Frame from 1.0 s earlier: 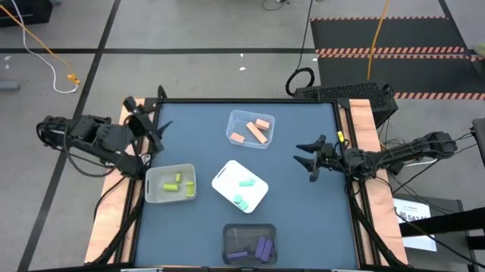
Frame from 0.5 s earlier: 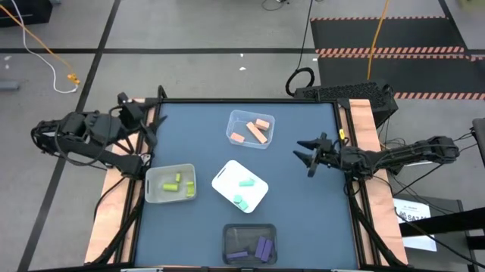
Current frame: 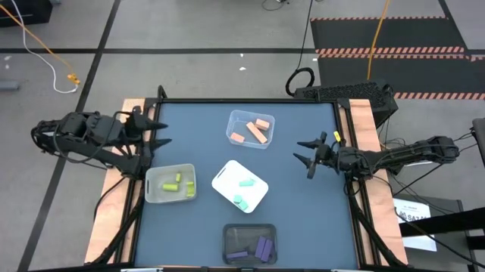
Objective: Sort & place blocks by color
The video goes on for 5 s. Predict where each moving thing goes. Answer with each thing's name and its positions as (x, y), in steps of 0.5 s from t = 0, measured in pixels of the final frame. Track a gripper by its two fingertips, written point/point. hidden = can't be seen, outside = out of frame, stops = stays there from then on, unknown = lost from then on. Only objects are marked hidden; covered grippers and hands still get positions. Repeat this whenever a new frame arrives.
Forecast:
robot's left gripper: (171, 127)/(174, 140) (190, 141)/(192, 154) (203, 155)/(204, 167) (203, 160)/(204, 171) (202, 161)/(203, 173) (201, 162)/(202, 173) (202, 161)/(203, 172) (202, 160)/(202, 172) (202, 160)/(202, 172) (197, 151)/(198, 163) (184, 128)/(187, 138)
robot's right gripper: (293, 154)/(296, 144) (293, 154)/(296, 144) (293, 153)/(297, 144) (293, 153)/(297, 144) (293, 153)/(297, 143) (298, 148)/(302, 139) (301, 146)/(305, 136) (303, 144)/(307, 134) (319, 126)/(324, 118) (331, 110)/(338, 105) (344, 99)/(353, 97)

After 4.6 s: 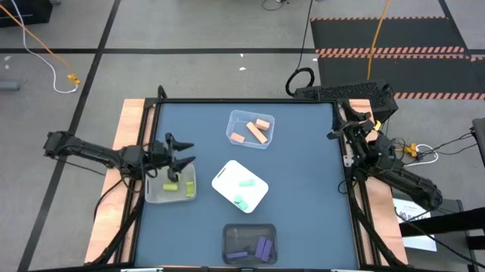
robot's left gripper: (195, 146)/(196, 158) (180, 122)/(184, 132) (152, 102)/(158, 109) stops
robot's right gripper: (333, 108)/(341, 103) (347, 98)/(357, 96) (367, 93)/(377, 94) (371, 92)/(381, 95) stops

